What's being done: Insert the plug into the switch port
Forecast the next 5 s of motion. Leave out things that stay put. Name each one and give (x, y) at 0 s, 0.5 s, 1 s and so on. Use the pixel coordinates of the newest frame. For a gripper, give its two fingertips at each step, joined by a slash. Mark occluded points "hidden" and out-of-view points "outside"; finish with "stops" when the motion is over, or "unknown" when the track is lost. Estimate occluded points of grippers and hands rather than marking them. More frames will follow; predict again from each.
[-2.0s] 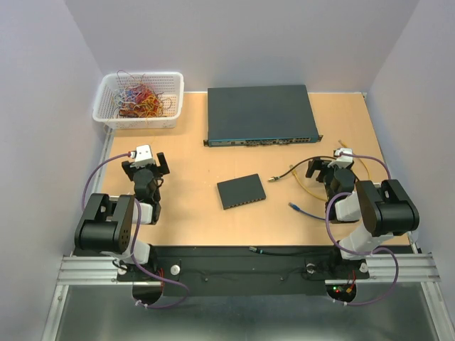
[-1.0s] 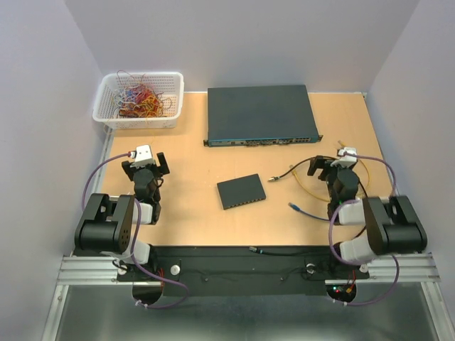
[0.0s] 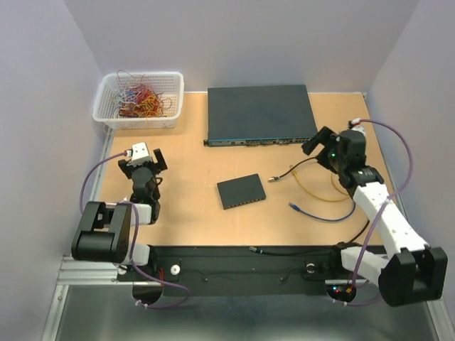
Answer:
black ethernet cable: (326, 210) (326, 210) (325, 209) (321, 202) (318, 196) (308, 187) (305, 185) (304, 186) (302, 187) (296, 193) (288, 202)
robot's left gripper: (132, 158)/(154, 152) (148, 133)/(167, 125) (178, 147)/(196, 143) (183, 152)/(201, 150) (206, 155)/(219, 157) (237, 170)/(246, 179) (248, 167)/(259, 175) (260, 171)/(265, 174) (257, 172)/(258, 172) (245, 184)/(246, 185) (237, 197)/(238, 199)
robot's right gripper: (302, 145)/(320, 157) (281, 166)/(300, 173) (276, 175)/(292, 181) (277, 172)/(282, 174) (273, 168)/(273, 168) (262, 154)/(262, 154) (259, 156)/(259, 156) (258, 157)/(258, 157) (253, 161)/(261, 164) (261, 158)/(261, 141) (252, 182)/(243, 171)

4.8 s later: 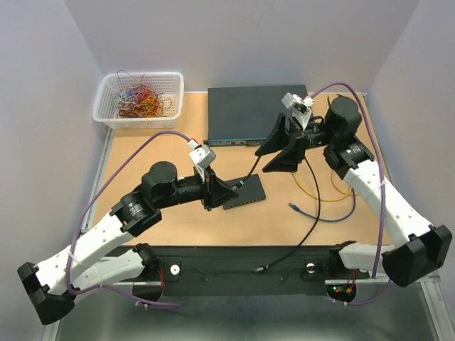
small black network switch: (241, 191) (241, 191) (241, 191) (241, 191) (241, 191) (241, 191) (241, 191) (237, 192) (221, 192) (216, 191) (215, 191)
black ethernet cable: (287, 197) (288, 208) (290, 215) (292, 217) (295, 218) (305, 218) (316, 216) (314, 215) (294, 216) (292, 217) (291, 224)
robot's left gripper: (238, 192)/(239, 193) (237, 199)/(238, 200) (234, 195)/(235, 197) (232, 192)/(233, 194) (229, 190)/(231, 192) (218, 180)/(234, 188) (214, 191)/(229, 193) (215, 188)/(229, 189) (196, 197)/(211, 194) (189, 186)/(204, 181) (187, 172)/(202, 167)
robot's right gripper: (261, 168)/(255, 154) (247, 186)/(239, 176) (239, 191)/(235, 185) (233, 192)/(232, 191) (231, 190)/(230, 189) (242, 176)/(244, 176) (270, 177)/(272, 177) (262, 181)/(265, 182) (228, 171)/(230, 171) (242, 161)/(244, 161) (238, 207)/(240, 206)

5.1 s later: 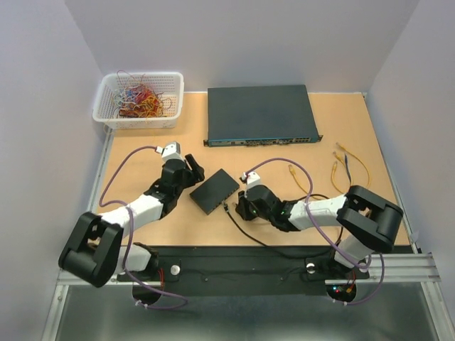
black ethernet cable: (290, 226) (280, 229) (275, 230) stops
robot's left gripper: (189, 173)/(202, 169) (195, 178)/(208, 175) (199, 179)/(211, 175) (202, 181)/(212, 177) stops
robot's right gripper: (236, 208)/(238, 207) (216, 219)/(217, 218) (213, 218)/(215, 217) (222, 213)/(224, 212) stops

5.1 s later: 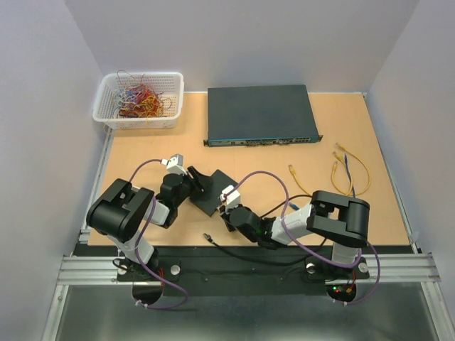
small black network switch: (214, 193) (210, 190) (205, 188) (203, 186) (200, 184) (193, 184) (193, 183) (193, 183) (193, 183) (194, 182) (200, 182)
black ethernet cable: (274, 229) (272, 229) (270, 228) (268, 227) stops
robot's left gripper: (203, 181)/(212, 178) (199, 179)/(208, 176) (216, 185)/(223, 184) (220, 186)/(227, 184) (211, 180)/(220, 177) (194, 165)/(204, 161) (178, 166)/(187, 161) (175, 169)/(184, 164) (178, 174)/(184, 170) (180, 174)/(185, 171) (186, 176)/(192, 173)
robot's right gripper: (220, 212)/(221, 210) (215, 209)/(217, 207) (205, 207)/(206, 205) (202, 212)/(215, 198) (205, 212)/(219, 198) (201, 213)/(215, 199) (202, 207)/(214, 195) (207, 202)/(217, 192) (208, 201)/(210, 198) (207, 199)/(208, 198) (215, 198)/(216, 197)

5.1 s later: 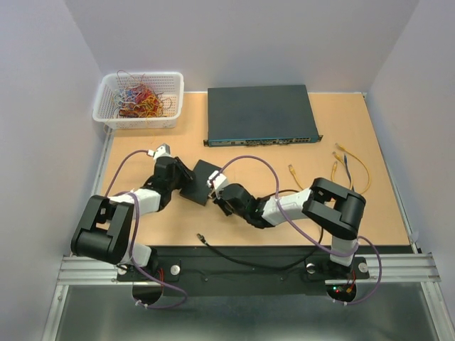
small black network switch: (201, 183) (204, 183) (203, 173) (208, 178) (198, 179) stops
yellow ethernet cable: (328, 185) (328, 185) (328, 185) (328, 185) (328, 185) (328, 185) (328, 185) (328, 185) (325, 185) (311, 192) (290, 184)
robot's left gripper: (189, 177)/(194, 174) (193, 178)/(198, 175) (210, 180)/(215, 177) (212, 194)/(218, 191) (197, 158)/(204, 155) (189, 167)/(195, 164) (190, 172)/(196, 169) (190, 170)/(197, 167) (190, 170)/(196, 167) (206, 167)/(213, 165) (232, 167)/(239, 165)
robot's right gripper: (217, 198)/(218, 197) (220, 199)/(221, 198) (209, 192)/(210, 191) (210, 205)/(224, 192) (214, 187)/(234, 175) (301, 144)/(322, 152) (304, 155)/(321, 163) (289, 162)/(304, 167) (288, 170)/(290, 171) (270, 171)/(270, 171) (247, 165)/(247, 165)

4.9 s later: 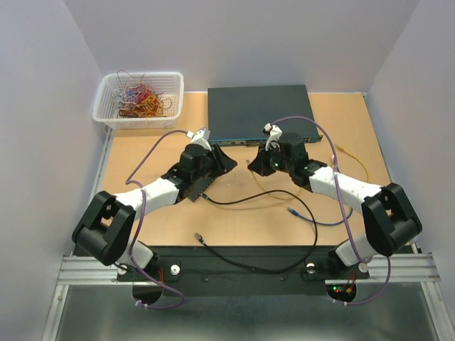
yellow ethernet cable: (290, 184) (290, 184) (289, 185) (288, 185) (288, 185) (284, 188) (278, 192) (276, 193) (273, 192) (270, 195) (271, 200)
robot's left gripper: (229, 165)/(236, 163) (240, 164)/(248, 162) (237, 160)/(245, 157) (244, 161)/(250, 159) (249, 160)/(251, 160) (239, 149)/(241, 150) (242, 166)/(243, 166) (240, 166)/(241, 166) (233, 157)/(234, 158) (234, 159)/(235, 160) (236, 161)/(236, 161)
robot's right gripper: (248, 167)/(248, 167) (245, 165)/(245, 165) (244, 168)/(244, 168) (244, 169)/(244, 169) (245, 169)/(246, 169) (236, 172)/(244, 162) (235, 178)/(238, 171) (235, 176)/(237, 171) (234, 175)/(238, 165) (234, 173)/(233, 166) (230, 175)/(230, 171)

